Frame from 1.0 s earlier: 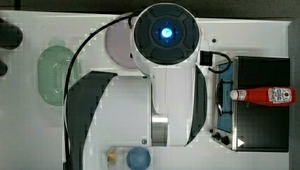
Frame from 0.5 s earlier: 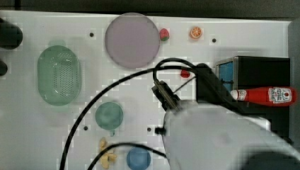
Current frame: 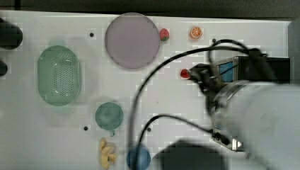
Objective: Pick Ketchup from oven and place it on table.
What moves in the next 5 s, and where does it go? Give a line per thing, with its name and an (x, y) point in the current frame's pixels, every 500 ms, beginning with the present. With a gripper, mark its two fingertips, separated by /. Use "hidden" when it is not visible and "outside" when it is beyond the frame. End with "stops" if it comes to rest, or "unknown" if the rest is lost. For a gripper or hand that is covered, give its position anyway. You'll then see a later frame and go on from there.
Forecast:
red ketchup bottle: hidden hidden (265, 96) (265, 97) (264, 99) (260, 93) (255, 87) (251, 82) hidden hidden hidden
gripper: (216, 111)/(198, 79) (251, 109)/(244, 80) (280, 109)/(277, 81) (273, 110)/(272, 85) (268, 110)/(268, 88) (272, 103)/(273, 86) (264, 107)/(264, 90) (251, 80)/(248, 59) (189, 58)/(178, 37) (162, 78)/(149, 63) (157, 91)/(145, 78)

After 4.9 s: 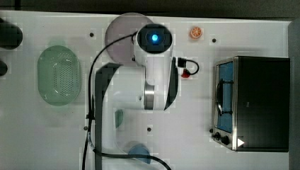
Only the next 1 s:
gripper: (156, 83)/(145, 69) (163, 105)/(154, 94) (166, 98)/(155, 83)

